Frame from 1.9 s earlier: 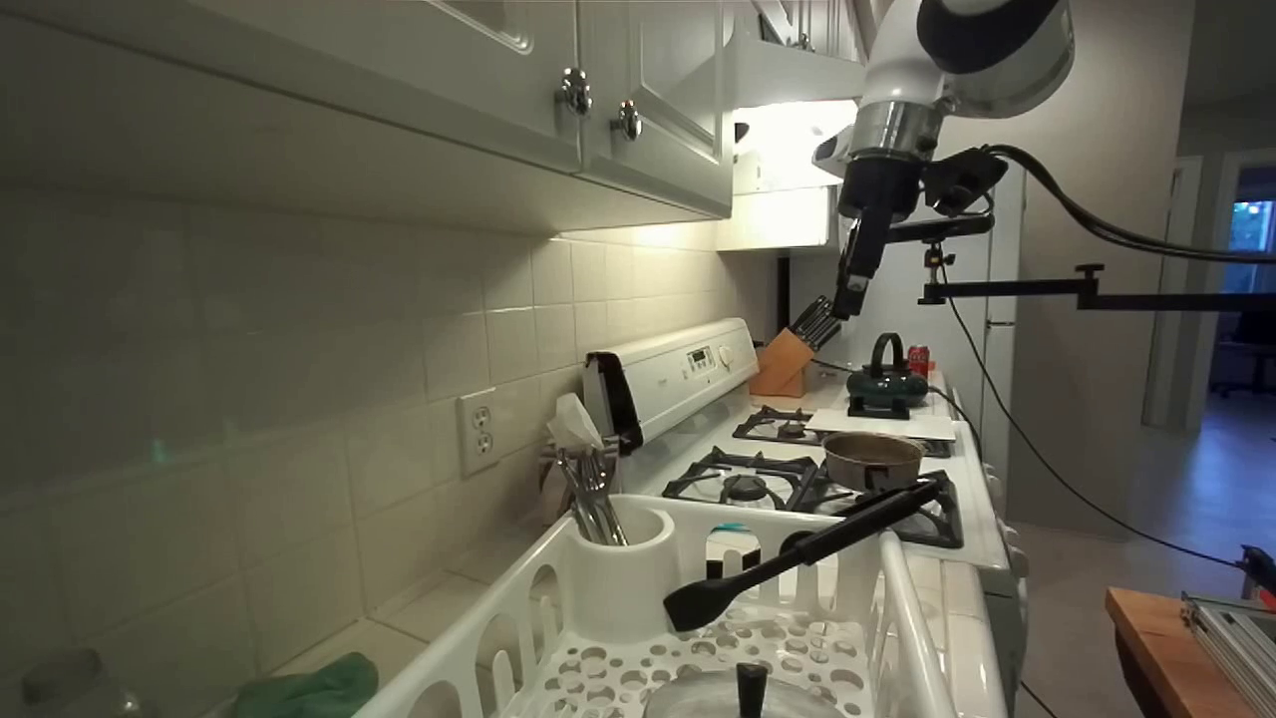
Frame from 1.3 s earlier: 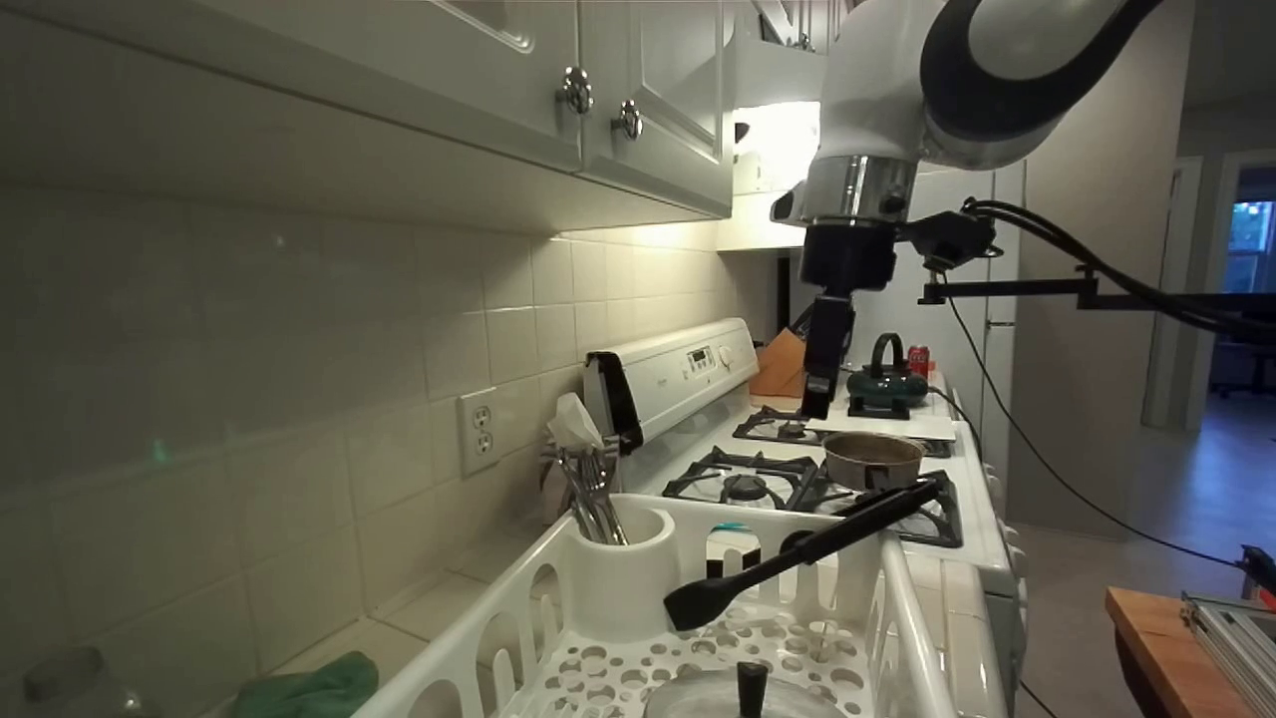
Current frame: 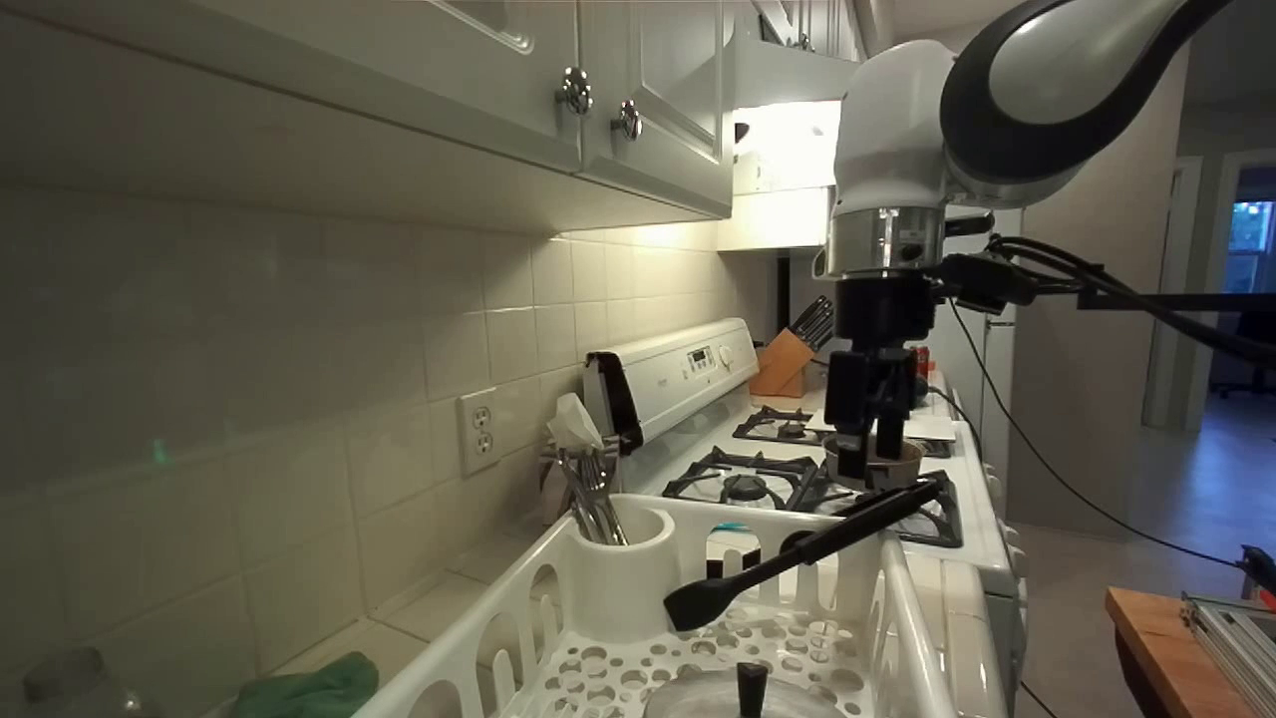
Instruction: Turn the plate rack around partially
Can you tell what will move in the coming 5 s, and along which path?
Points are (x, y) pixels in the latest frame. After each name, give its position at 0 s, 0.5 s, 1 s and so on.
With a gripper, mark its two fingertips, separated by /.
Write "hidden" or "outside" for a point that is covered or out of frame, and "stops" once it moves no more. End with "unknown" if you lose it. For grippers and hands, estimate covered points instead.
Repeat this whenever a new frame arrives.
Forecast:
white plastic dish rack: (688, 634) (688, 634) (688, 634) (688, 634) (688, 634) (688, 634) (695, 635) (707, 637) (718, 638) (763, 632) (783, 623)
gripper: (888, 458)/(854, 476) (908, 484)/(876, 510) (889, 510)/(857, 537) (896, 537)/(860, 570) (910, 546)/(867, 583) (918, 560)/(871, 597) (926, 571)/(877, 611) (908, 584)/(874, 610) (882, 566)/(858, 585) (847, 541)/(832, 556) (792, 517)/(782, 529)

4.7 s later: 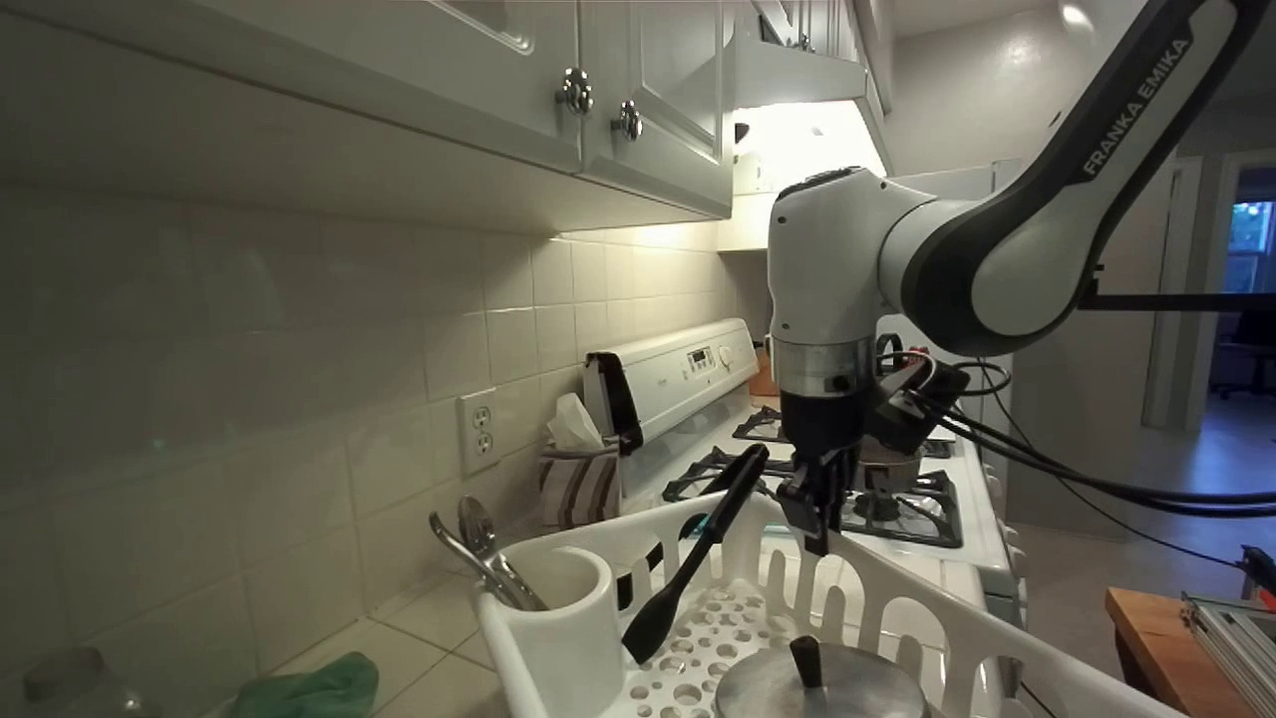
white plastic dish rack: (778, 630) (785, 619) (771, 620) (755, 622) (737, 620) (721, 620) (703, 623) stops
gripper: (831, 534)/(818, 550) (774, 505)/(765, 518) (739, 477)/(730, 489) (729, 499)/(720, 512) (715, 503)/(706, 516) (702, 505)/(694, 517) (687, 509)/(677, 522) (682, 489)/(658, 518) (692, 452)/(647, 484) (753, 446)/(706, 478) (793, 385)/(748, 410)

